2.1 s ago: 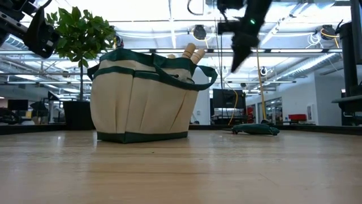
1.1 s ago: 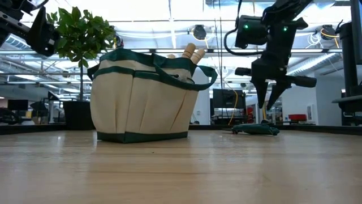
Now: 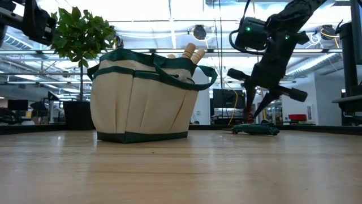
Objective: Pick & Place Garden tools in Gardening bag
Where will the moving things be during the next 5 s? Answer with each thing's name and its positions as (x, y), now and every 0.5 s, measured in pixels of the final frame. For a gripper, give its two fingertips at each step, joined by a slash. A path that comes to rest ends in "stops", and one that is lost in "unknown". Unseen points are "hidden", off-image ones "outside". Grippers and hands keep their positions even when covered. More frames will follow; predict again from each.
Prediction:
green pruning shears: (252, 129) (252, 129) (252, 129) (252, 129) (252, 129) (252, 130) (252, 130) (251, 131) (250, 131) (249, 130) (249, 117)
robot's right gripper: (254, 118)/(248, 115) (248, 115)/(242, 113) (248, 121)/(242, 119) (243, 121)/(237, 118) (250, 123)/(245, 121) (251, 125)/(245, 122) (248, 129)/(242, 126) (249, 131)/(243, 129) (244, 140)/(237, 138) (244, 141)/(240, 139) (235, 121)/(232, 119)

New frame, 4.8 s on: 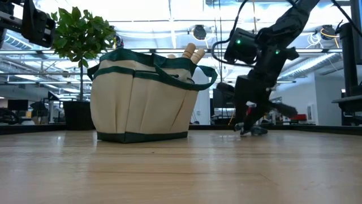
green pruning shears: (251, 130) (246, 97) (236, 57) hidden (199, 1) (190, 9) (181, 25) (178, 34) (177, 41) (177, 48) (176, 54)
robot's right gripper: (241, 135)/(238, 133) (230, 98)/(227, 96) (222, 55)/(221, 54) (214, 0)/(214, 2) outside outside/(182, 0) (174, 11)/(174, 14) (168, 25)/(168, 27) (168, 29)/(169, 31) (168, 40)/(168, 42) (168, 43)/(169, 45)

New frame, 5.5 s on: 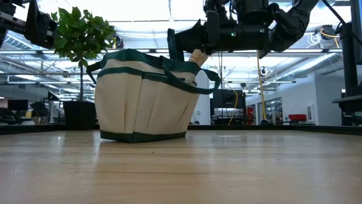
green pruning shears: (176, 61) (176, 72) (178, 73) stops
robot's left gripper: outside outside outside outside outside outside outside outside outside (69, 28)/outside (84, 57)/(51, 34)
robot's right gripper: (168, 39)/(169, 43) (169, 52)/(170, 56) (172, 66)/(173, 69) (183, 63)/(183, 66) (183, 59)/(182, 63) (194, 54)/(193, 58) (211, 40)/(211, 43) (231, 39)/(231, 39) (255, 43)/(255, 43) (268, 42)/(268, 42) (271, 57)/(271, 57)

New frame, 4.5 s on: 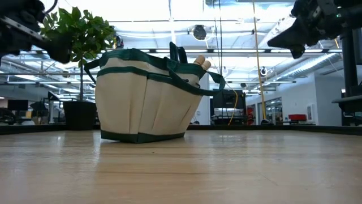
robot's left gripper: (69, 28)/outside (84, 57)/(51, 34) (87, 60)/(58, 41) stops
robot's right gripper: (268, 42)/(268, 42) (271, 57)/(271, 57) (274, 47)/(274, 47) (272, 58)/(272, 58) (279, 61)/(279, 61) (282, 70)/(282, 70) stops

